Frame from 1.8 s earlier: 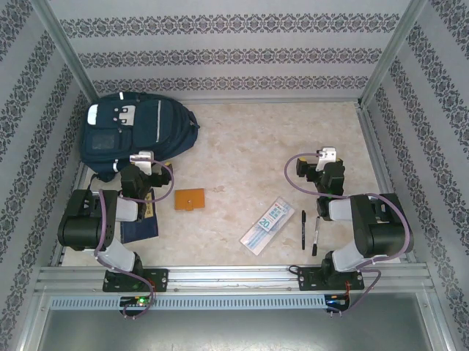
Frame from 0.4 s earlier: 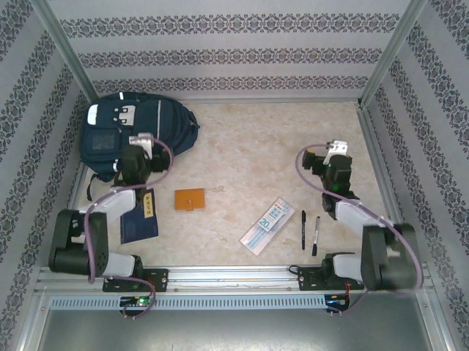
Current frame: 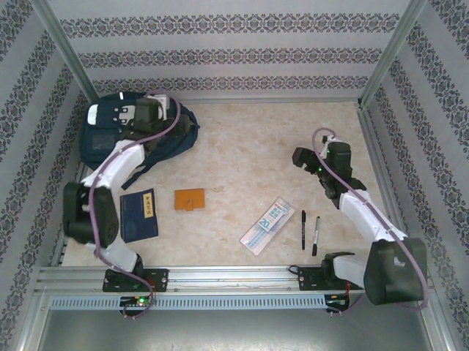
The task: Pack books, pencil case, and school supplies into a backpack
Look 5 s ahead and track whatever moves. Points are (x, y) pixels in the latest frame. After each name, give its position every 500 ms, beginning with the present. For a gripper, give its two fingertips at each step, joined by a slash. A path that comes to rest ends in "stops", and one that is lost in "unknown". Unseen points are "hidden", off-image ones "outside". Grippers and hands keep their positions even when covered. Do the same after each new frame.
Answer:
navy blue backpack: (136, 133) (135, 132) (169, 136) (202, 141) (218, 140) (226, 138) (234, 137) (242, 135) (243, 136) (243, 139) (245, 142)
left gripper: (190, 120)/(189, 131) (186, 130)/(184, 136) (213, 144)/(210, 150) (229, 159)/(225, 165) (232, 163)/(228, 169) (228, 163)/(225, 169) (222, 165)/(219, 174) (216, 168)/(213, 178) (217, 174)/(215, 178) (214, 172)/(212, 176) (210, 169)/(208, 173)
right gripper: (297, 149)/(294, 163) (278, 161)/(276, 174) (277, 147)/(274, 159) (266, 139)/(274, 153) (264, 140)/(275, 151) (260, 146)/(267, 156) (249, 154)/(252, 165) (237, 162)/(237, 175) (244, 160)/(235, 175) (244, 171)/(240, 179) (248, 180)/(246, 183)

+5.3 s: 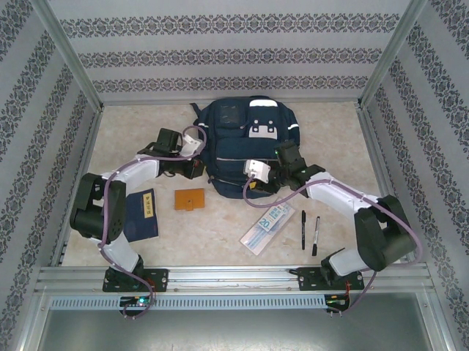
left gripper: (205, 167)/(204, 170) (209, 174)/(209, 181) (197, 166)/(206, 180) (204, 167)/(210, 179) (211, 167)/(214, 176) (210, 167)/(210, 170) (207, 168)/(208, 175) (213, 174)/(217, 186) (219, 173)/(223, 183) (222, 175)/(224, 183) (218, 172)/(219, 176)
right gripper: (254, 183)/(251, 186) (234, 177)/(230, 188) (228, 177)/(226, 183) (234, 171)/(231, 175) (235, 174)/(232, 179) (239, 177)/(237, 181) (244, 180)/(242, 184) (244, 181)/(242, 184) stops

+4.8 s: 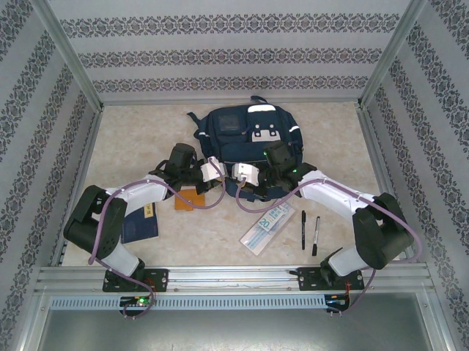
navy blue backpack: (251, 150) (251, 150) (251, 151) (251, 152) (251, 154) (251, 152) (251, 149) (250, 147) (249, 148) (245, 149) (235, 148)
left gripper: (223, 176)/(224, 180) (211, 167)/(212, 170) (214, 166)/(215, 170) (227, 172)/(227, 176) (241, 177)/(240, 182) (243, 169)/(242, 174) (243, 157)/(241, 162) (242, 148)/(240, 153) (239, 149)/(237, 154) (235, 153)/(232, 157) (224, 152)/(222, 156)
right gripper: (245, 184)/(243, 187) (247, 185)/(245, 188) (258, 180)/(255, 186) (274, 172)/(271, 182) (291, 164)/(287, 178) (282, 167)/(280, 181) (267, 174)/(267, 187) (254, 179)/(256, 192) (251, 181)/(254, 193) (250, 183)/(254, 195) (259, 178)/(261, 190)

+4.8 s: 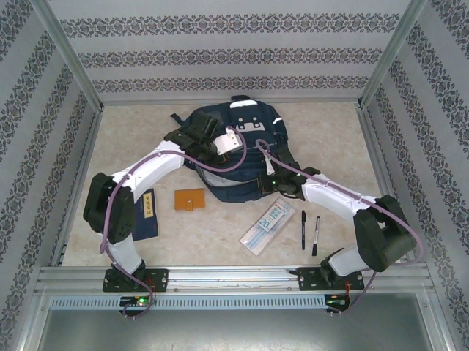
navy blue backpack: (237, 150) (233, 145) (229, 140) (231, 137) (231, 137) (231, 137) (228, 131) (227, 133) stops
left gripper: (227, 155)/(225, 159) (220, 147)/(218, 151) (215, 144)/(215, 150) (225, 164)/(228, 178) (240, 182)/(240, 195) (236, 179)/(236, 184) (216, 163)/(216, 167) (213, 167)/(213, 172) stops
right gripper: (259, 180)/(261, 192) (258, 175)/(261, 187) (256, 170)/(259, 182) (255, 170)/(257, 181) (269, 168)/(269, 179) (265, 166)/(266, 177) (254, 170)/(257, 180) (247, 164)/(251, 171) (240, 162)/(243, 170) (239, 159)/(242, 166) (238, 156)/(241, 163)

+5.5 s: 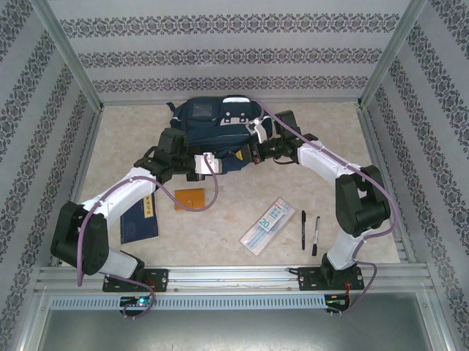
navy blue backpack: (222, 132) (223, 137) (224, 141) (224, 148) (222, 149) (222, 151) (223, 151) (223, 152) (223, 154) (224, 154) (226, 153)
left gripper: (210, 168)/(210, 173) (209, 175)/(209, 179) (208, 181)/(208, 185) (212, 156)/(213, 188) (226, 161)/(228, 185) (238, 173)/(239, 186) (241, 176)/(241, 180) (235, 166)/(235, 171) (232, 161)/(232, 166) (234, 158)/(236, 165) (235, 160)/(238, 170)
right gripper: (237, 154)/(240, 159) (254, 153)/(256, 157) (271, 152)/(272, 156) (267, 154)/(269, 159) (265, 158)/(266, 163) (265, 160)/(267, 165) (267, 161)/(268, 166) (269, 157)/(270, 162) (270, 149)/(270, 154) (271, 156)/(270, 165) (268, 176)/(267, 188)

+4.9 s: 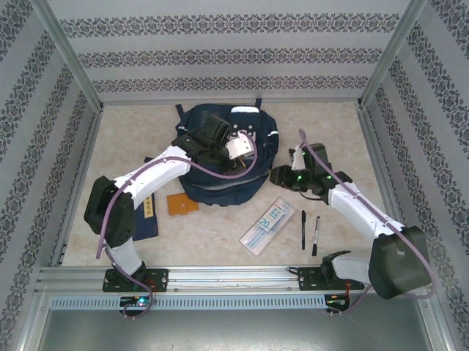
navy blue backpack: (226, 153) (226, 153) (226, 153) (226, 153) (226, 153) (226, 153) (226, 153) (228, 152) (230, 149) (233, 145) (233, 145)
dark blue book with yellow label: (138, 216) (138, 216) (138, 216) (138, 216) (141, 215) (145, 214) (149, 213) (156, 212) (163, 208) (166, 202) (163, 202)
orange leather wallet: (182, 203) (182, 203) (182, 203) (182, 203) (182, 203) (182, 202) (182, 201) (188, 199) (194, 195) (199, 191) (199, 191)
left gripper: (240, 157)/(245, 167) (211, 170)/(208, 183) (195, 174)/(194, 187) (178, 179)/(180, 191) (165, 184)/(165, 198) (154, 190)/(149, 207) (144, 196)/(133, 215) (148, 199)/(133, 219) (152, 200)/(140, 215) (156, 195)/(148, 206) (157, 195)/(152, 201)
right gripper: (272, 170)/(270, 182) (250, 200)/(253, 213) (239, 201)/(242, 215) (227, 202)/(231, 216) (209, 199)/(212, 213) (186, 194)/(188, 206) (164, 188)/(165, 199) (163, 187)/(164, 197) (170, 184)/(171, 192) (172, 182)/(174, 189) (169, 185)/(171, 192)

